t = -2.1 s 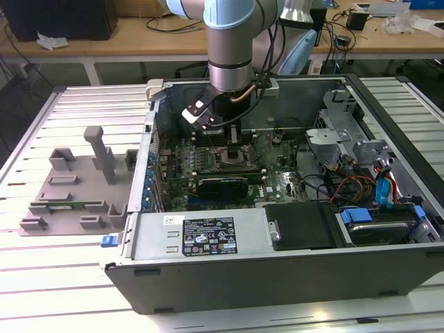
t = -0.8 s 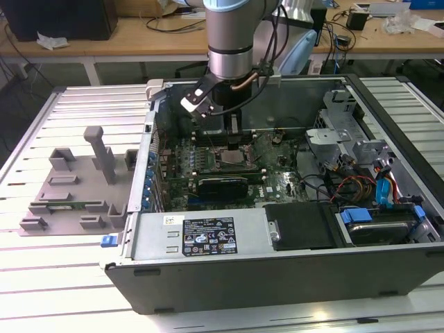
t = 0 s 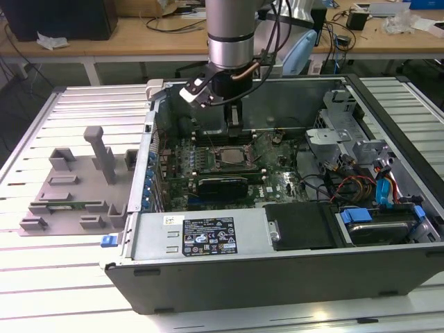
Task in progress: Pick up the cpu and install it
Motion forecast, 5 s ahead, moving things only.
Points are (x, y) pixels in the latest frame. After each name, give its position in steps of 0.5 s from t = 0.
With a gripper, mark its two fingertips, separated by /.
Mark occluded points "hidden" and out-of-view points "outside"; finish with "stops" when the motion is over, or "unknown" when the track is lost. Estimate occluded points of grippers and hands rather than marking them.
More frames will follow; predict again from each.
gripper: (233, 143)/(233, 143) (234, 142)/(234, 142) (234, 142)/(234, 142) (234, 142)/(234, 142) (234, 142)/(234, 142) (234, 142)/(234, 142) (236, 142)/(236, 142) (240, 142)/(240, 142) (243, 141)/(243, 141) (243, 138)/(243, 138) (244, 131)/(244, 131)

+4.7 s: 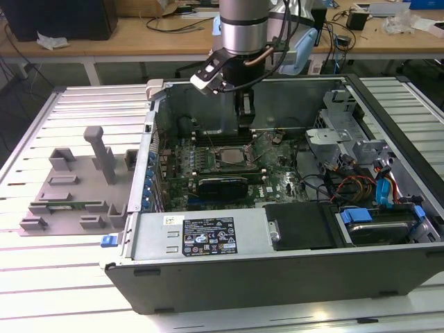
gripper: (243, 135)/(243, 134) (244, 131)/(244, 130) (245, 130)/(245, 130) (252, 130)/(252, 130) (261, 130)/(261, 130) (273, 130)/(273, 130) (280, 133)/(280, 132) (281, 137)/(281, 137) (280, 142)/(280, 141) stops

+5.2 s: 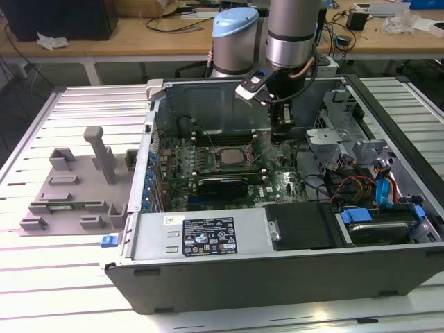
metal CPU socket load plate: (259, 147) (256, 145) (253, 144) (249, 144) (243, 145) (234, 154) stops
gripper: (275, 142)/(275, 142) (269, 142)/(269, 142) (264, 142)/(264, 142) (257, 142)/(257, 142) (255, 142)/(255, 142) (253, 143)/(253, 143) (244, 145)/(244, 145) (236, 148)/(236, 148) stops

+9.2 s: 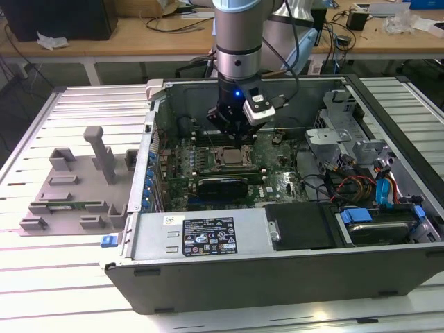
gripper: (238, 148)/(238, 148) (236, 150)/(235, 150) (226, 153)/(226, 153) (222, 157)/(221, 157) (221, 158)/(221, 158) (220, 158)/(220, 158) (220, 158)/(220, 158) (220, 159)/(220, 159) (220, 159)/(220, 159) (220, 156)/(220, 156) (220, 145)/(220, 145)

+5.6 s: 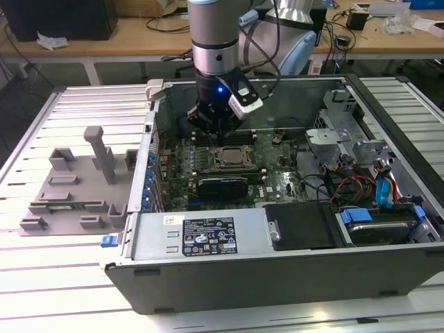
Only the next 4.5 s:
gripper: (224, 145)/(224, 145) (234, 145)/(234, 145) (235, 144)/(235, 144) (235, 144)/(235, 144) (235, 144)/(235, 144) (232, 144)/(231, 144) (221, 144)/(221, 144) (211, 145)/(211, 145) (207, 145)/(207, 145) (207, 142)/(207, 142)

